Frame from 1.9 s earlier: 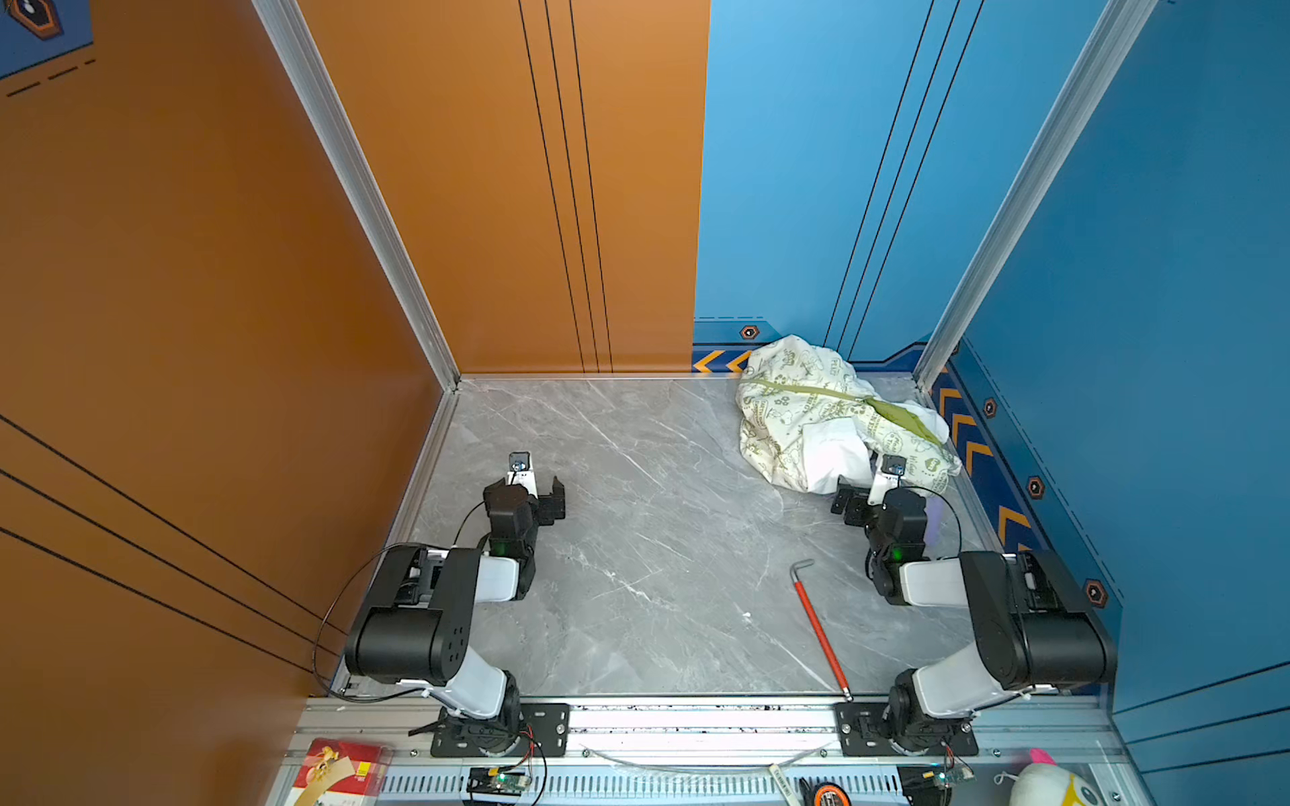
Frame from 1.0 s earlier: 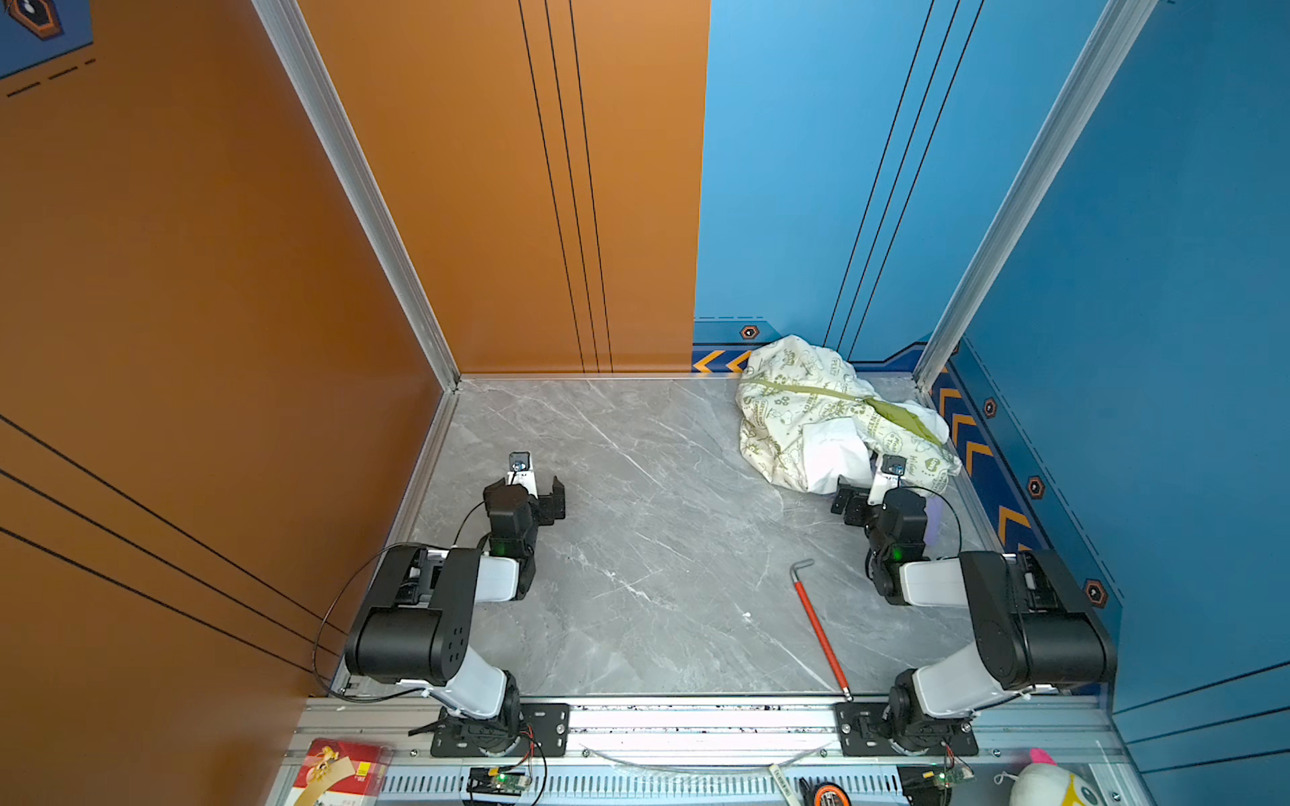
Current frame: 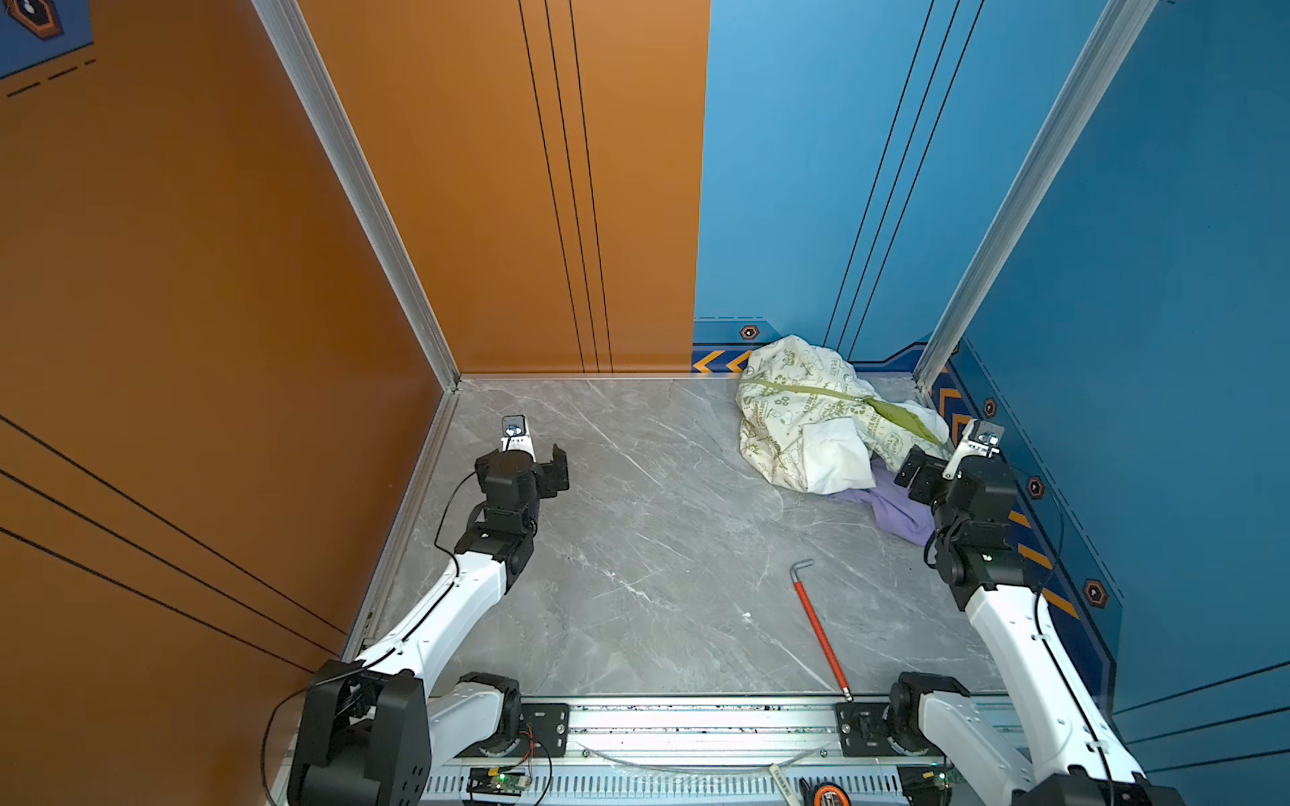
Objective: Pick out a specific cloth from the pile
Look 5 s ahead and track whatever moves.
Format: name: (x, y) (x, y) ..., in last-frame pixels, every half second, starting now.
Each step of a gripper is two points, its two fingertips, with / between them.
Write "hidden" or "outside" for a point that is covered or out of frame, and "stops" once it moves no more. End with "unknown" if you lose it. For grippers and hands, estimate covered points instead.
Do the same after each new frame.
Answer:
purple cloth: (895, 502) (895, 502) (895, 502) (895, 502) (895, 502) (895, 496) (891, 483) (889, 472) (900, 469) (922, 463) (877, 451)
robot's left gripper: (500, 453)/(554, 448) (536, 440)/(588, 444) (545, 440)/(596, 445) (555, 440)/(606, 446) (554, 439)/(604, 445) (551, 437)/(601, 441) (553, 430)/(604, 435) (557, 424)/(608, 430) stops
robot's right gripper: (914, 449)/(975, 469) (896, 468)/(951, 483) (892, 488)/(926, 504) (884, 504)/(907, 517) (895, 514)/(898, 516) (902, 502)/(903, 502) (909, 457)/(910, 458) (929, 432)/(930, 433) (946, 404)/(947, 405) (978, 351)/(980, 351) (909, 317)/(911, 318)

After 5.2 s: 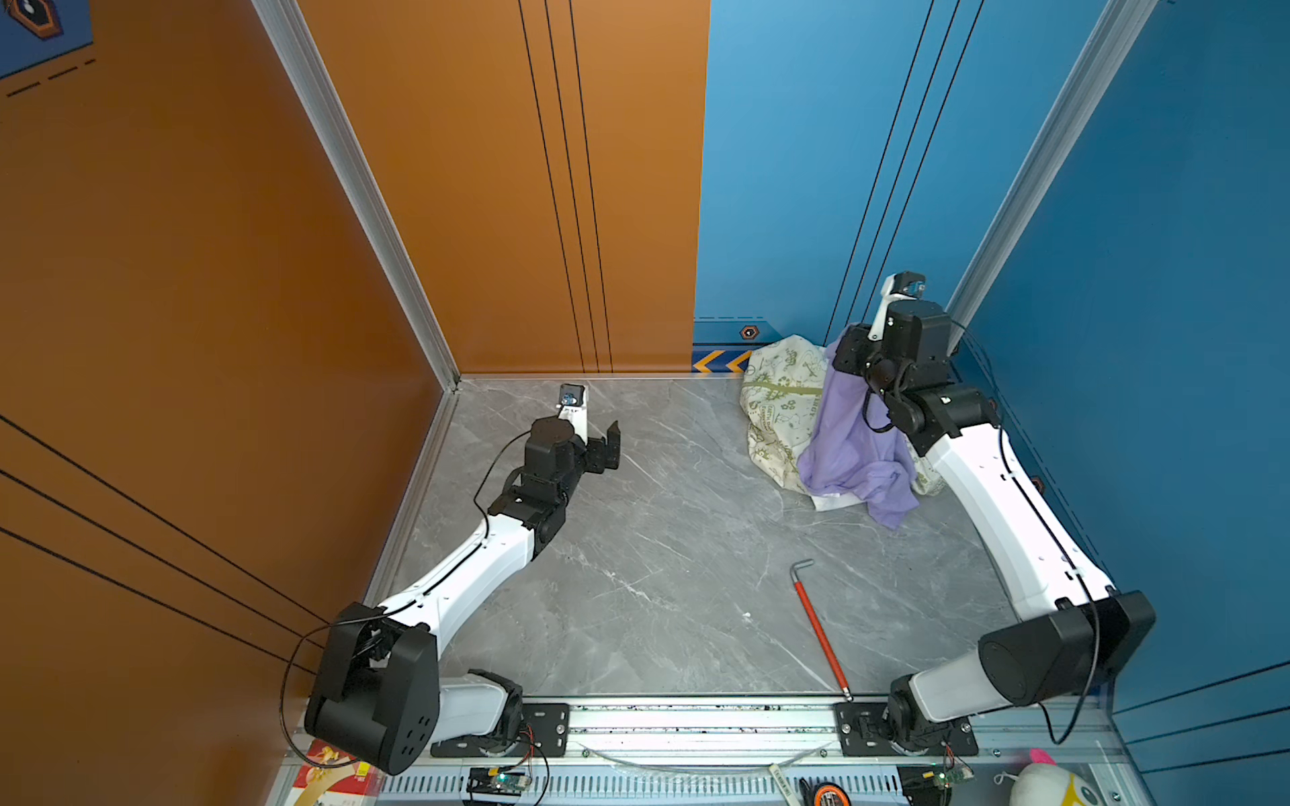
purple cloth: (857, 447) (822, 463) (822, 463) (822, 463) (821, 463) (820, 460) (811, 448) stops
robot's left gripper: (565, 417)/(616, 425) (571, 413)/(622, 420) (594, 418)/(644, 427) (629, 427)/(680, 443) (647, 429)/(701, 447) (674, 417)/(727, 440) (669, 388)/(719, 411) (657, 386)/(701, 405) (706, 405)/(745, 429) (737, 415)/(767, 429) (765, 412)/(771, 414)
robot's right gripper: (849, 330)/(859, 333) (819, 379)/(859, 385) (898, 463)/(930, 492) (872, 492)/(885, 519) (866, 504)/(867, 507) (871, 457)/(871, 458) (855, 404)/(856, 405) (778, 358)/(779, 358) (755, 361)/(756, 362) stops

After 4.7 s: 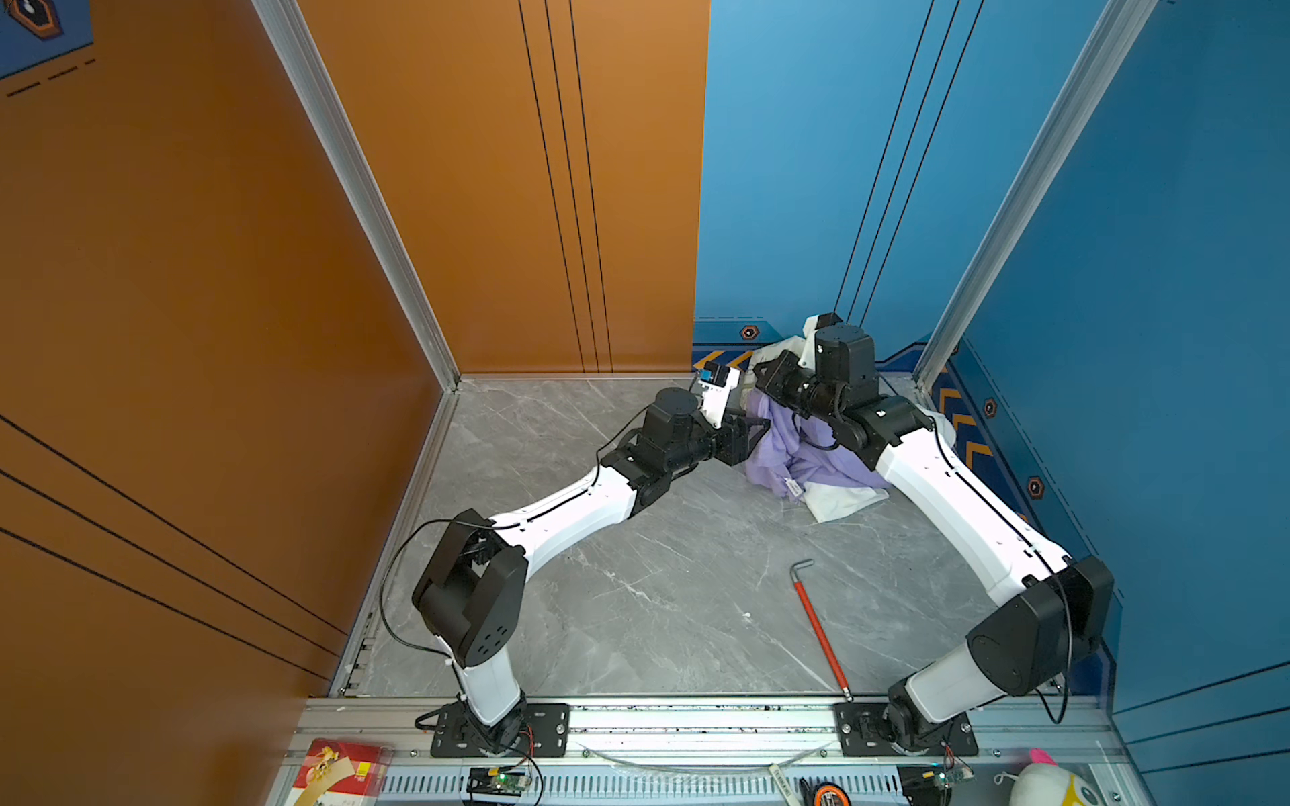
purple cloth: (808, 443) (805, 448) (788, 438) (753, 438) (672, 433) (558, 376) (510, 361) (522, 407) (527, 434) (529, 445) (533, 455)
robot's left gripper: (747, 415)/(770, 424) (766, 412)/(767, 413) (725, 374)/(726, 374) (680, 326)/(681, 327) (623, 282)/(624, 282) (512, 223)/(513, 223) (489, 216)/(490, 216) (537, 371)/(539, 370) (550, 473)/(552, 472) (556, 525)/(561, 522) (499, 479)/(549, 455)
robot's right gripper: (756, 368)/(757, 369) (763, 373)/(764, 374) (771, 360)/(792, 376) (805, 368)/(842, 393) (818, 379)/(858, 406) (824, 380)/(864, 407) (826, 382)/(864, 409) (834, 398)/(871, 426) (817, 407)/(853, 435) stops

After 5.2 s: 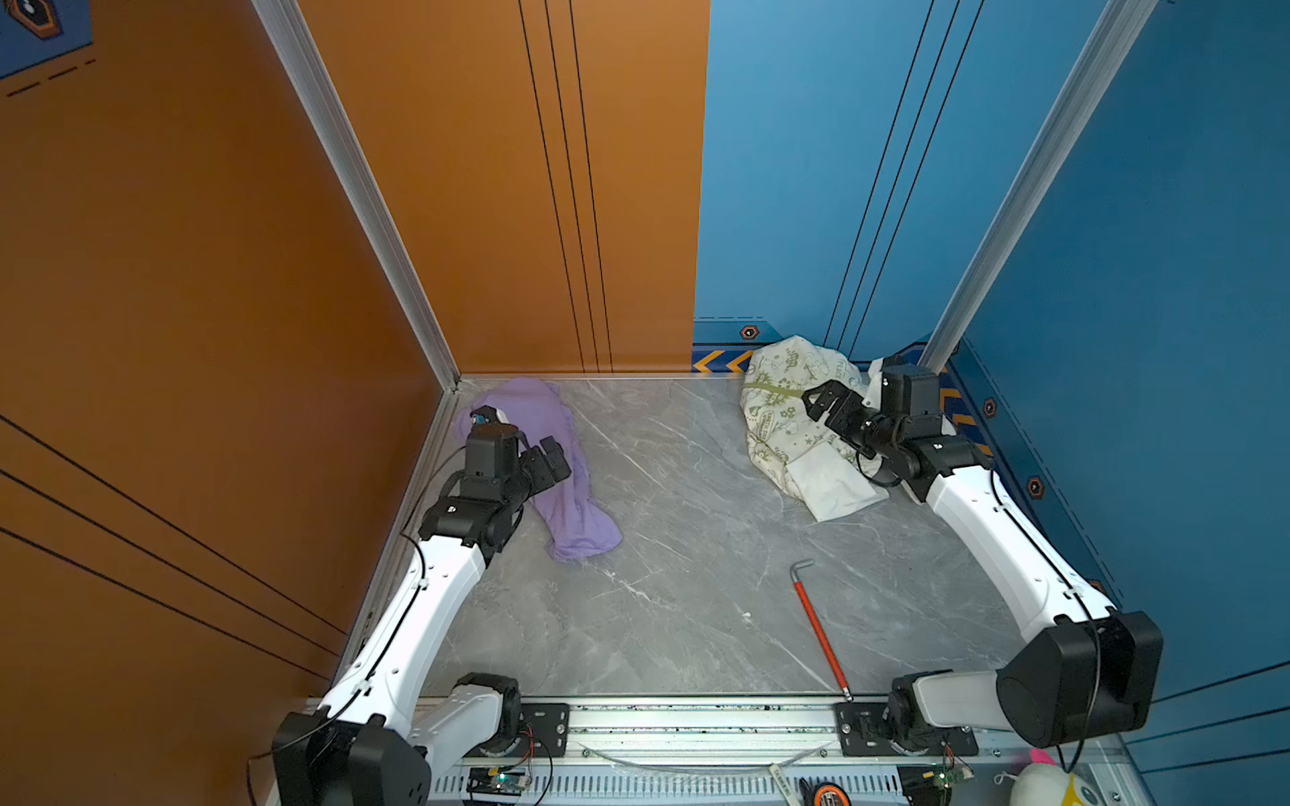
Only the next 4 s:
robot's left gripper: (513, 472)/(560, 449) (568, 519)/(608, 498) (579, 529)/(619, 510) (521, 450)/(573, 444) (499, 488)/(549, 481) stops
robot's right gripper: (805, 395)/(842, 423) (802, 390)/(839, 417) (809, 401)/(846, 428) (828, 423)/(877, 443) (854, 485)/(907, 495) (850, 486)/(900, 494) (840, 477)/(889, 483) stops

